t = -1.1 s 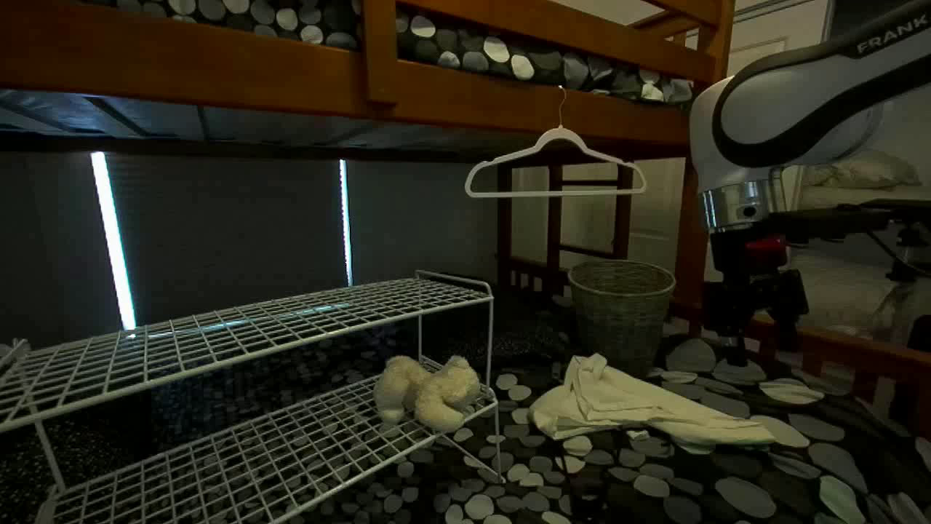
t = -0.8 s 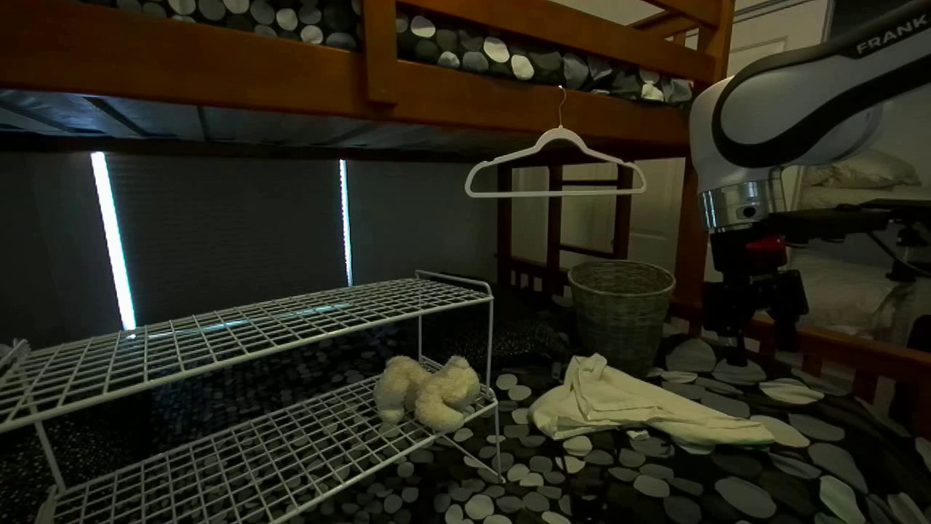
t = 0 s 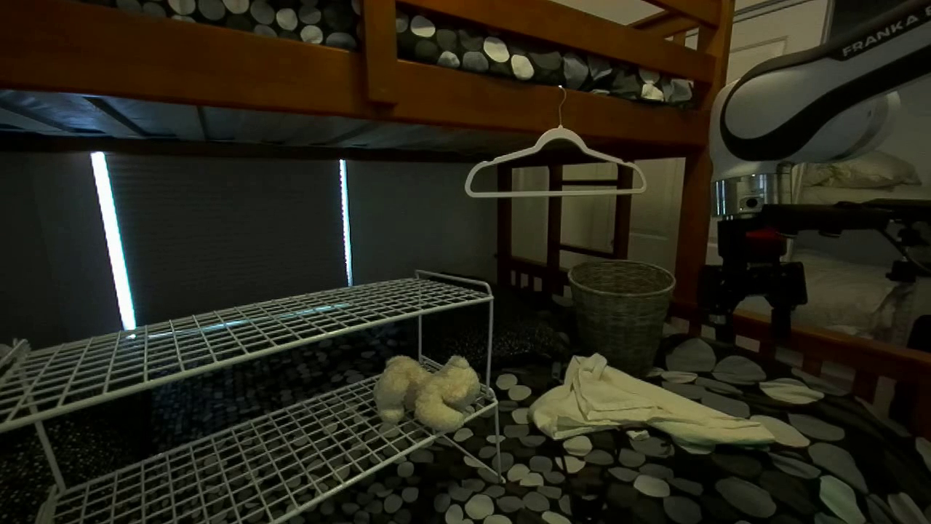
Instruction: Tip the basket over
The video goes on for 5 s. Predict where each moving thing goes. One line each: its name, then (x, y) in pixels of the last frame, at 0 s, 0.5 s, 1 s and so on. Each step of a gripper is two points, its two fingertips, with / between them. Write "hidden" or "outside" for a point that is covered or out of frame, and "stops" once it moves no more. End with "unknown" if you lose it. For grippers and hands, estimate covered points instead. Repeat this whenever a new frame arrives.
woven wicker basket: (621, 316) (621, 316) (621, 316) (621, 316) (621, 316) (621, 316) (622, 316) (623, 314) (625, 313) (629, 325) (634, 338)
gripper: (780, 337)/(728, 342) (760, 309)/(707, 305) (750, 292)/(699, 289) (740, 281)/(691, 276) (716, 280)/(672, 269) (709, 288)/(670, 273) (691, 296)/(657, 277) (682, 315)/(648, 297) (690, 332)/(653, 315) (699, 348)/(659, 334) (696, 366)/(653, 354)

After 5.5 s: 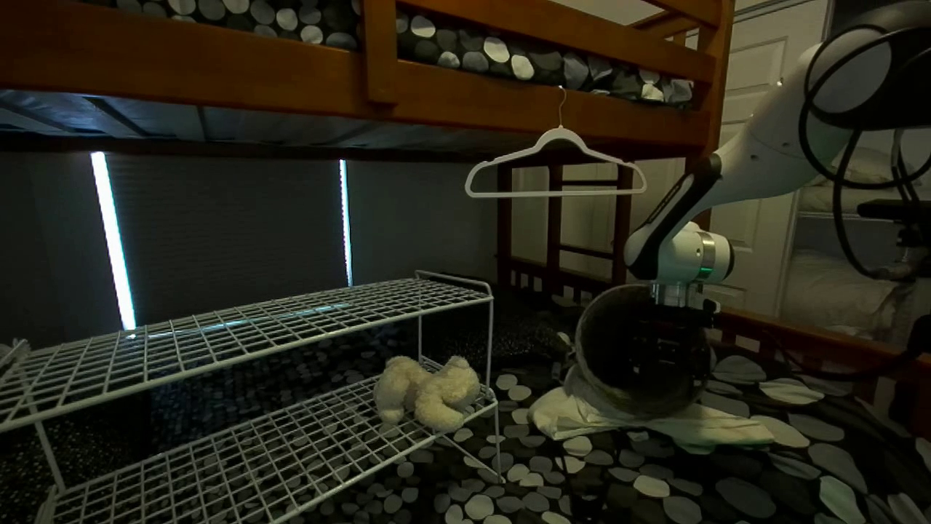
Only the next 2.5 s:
woven wicker basket: (639, 352) (645, 357) (651, 363) stops
gripper: (691, 398)/(644, 388) (686, 388)/(640, 382) (659, 376)/(616, 371) (676, 361)/(632, 356) (685, 318)/(639, 318) (686, 298)/(638, 300)

